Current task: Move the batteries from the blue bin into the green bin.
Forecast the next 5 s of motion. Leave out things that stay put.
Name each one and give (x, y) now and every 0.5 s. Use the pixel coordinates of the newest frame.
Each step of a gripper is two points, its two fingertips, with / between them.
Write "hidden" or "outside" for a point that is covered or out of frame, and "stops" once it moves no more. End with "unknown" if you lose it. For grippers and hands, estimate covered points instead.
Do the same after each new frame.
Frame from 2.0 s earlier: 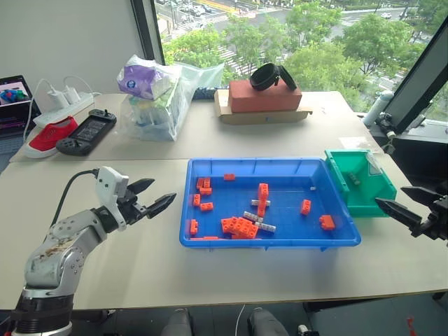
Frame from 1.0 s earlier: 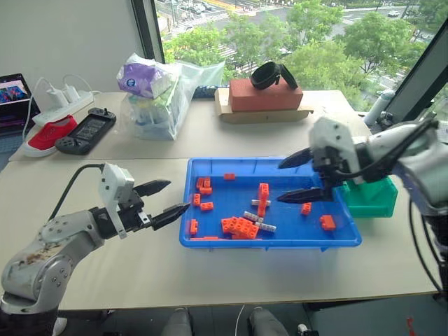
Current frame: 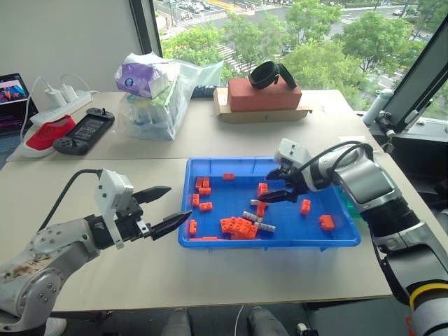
white battery: (260, 203) (262, 195) (261, 183) (262, 177) (262, 176) (262, 178) (258, 188) (262, 190) (353, 118) hidden hidden
stepped orange brick assembly: (262, 200) (275, 167) (296, 176) (293, 185) (291, 187) (291, 187) (291, 187) (291, 187) (291, 187) hidden hidden
left gripper: (171, 188)/(193, 211) (174, 189)/(195, 212) (178, 188)/(197, 212) (180, 188)/(198, 213) (179, 188)/(198, 212) (178, 186)/(198, 209) (177, 184)/(197, 207) (175, 185)/(196, 207) (178, 183)/(199, 206) (187, 178)/(206, 203) (192, 178)/(210, 203)
right gripper: (265, 178)/(256, 198) (282, 149)/(273, 162) (305, 157)/(294, 170) (288, 155)/(277, 175) (272, 170)/(264, 184) (264, 174)/(258, 186) (259, 181)/(251, 190) (262, 184)/(255, 191) (346, 113)/(346, 119) (323, 150)/(321, 159) (292, 172)/(289, 186)

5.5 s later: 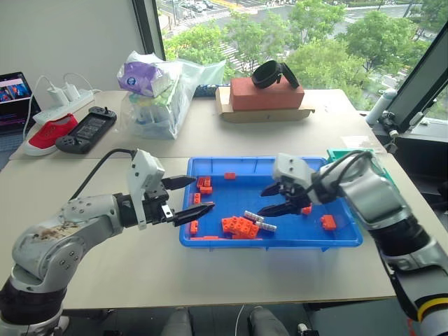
white battery: (253, 217) (254, 213) (255, 209) (271, 191) (318, 189) (357, 188) hidden hidden hidden hidden hidden
orange brick cluster: (239, 227) (239, 227) (239, 227) (239, 227) (239, 227) (239, 227) (243, 228) (243, 228) (243, 228) (232, 226) (216, 224)
left gripper: (197, 178)/(215, 204) (198, 183)/(215, 209) (199, 187)/(215, 214) (204, 189)/(219, 217) (209, 188)/(223, 217) (214, 186)/(227, 215) stops
right gripper: (260, 195)/(256, 213) (256, 199)/(252, 212) (257, 202)/(253, 211) (275, 186)/(270, 194) (321, 181)/(315, 187) (370, 169)/(351, 181) (328, 197)/(324, 225) (274, 203)/(274, 234) (263, 221)/(264, 230) (257, 218)/(259, 225) (260, 204)/(258, 216)

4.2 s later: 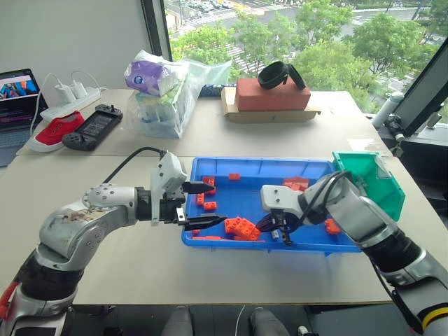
white battery: (274, 228) (274, 228) (274, 228) (282, 230) (286, 232) (270, 228) (264, 226) (268, 221) (274, 215) (278, 208) (280, 201)
orange brick cluster: (242, 228) (226, 225) (216, 224) stops
right gripper: (255, 225)/(259, 230) (259, 212)/(259, 221) (265, 207)/(262, 220) (275, 213)/(272, 225) (286, 211)/(283, 223) (291, 203)/(289, 228) (263, 210)/(268, 237) (258, 212)/(262, 232) (263, 214)/(265, 223) (272, 202)/(270, 213) (281, 188)/(275, 203)

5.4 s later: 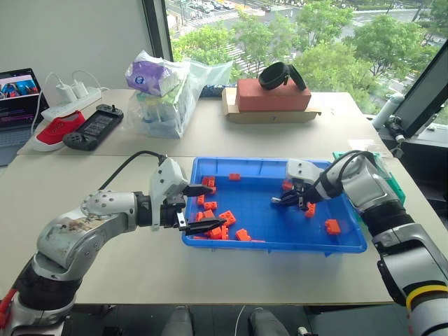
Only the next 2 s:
white battery: (280, 201) (317, 182) (367, 157) (365, 190) (367, 192)
left gripper: (213, 190)/(227, 220) (213, 189)/(227, 218) (214, 187)/(227, 214) (211, 182)/(224, 210) (187, 163)/(205, 187)
right gripper: (281, 197)/(277, 204) (315, 179)/(313, 186) (362, 154)/(361, 160) (367, 174)/(357, 190) (362, 147)/(345, 169)

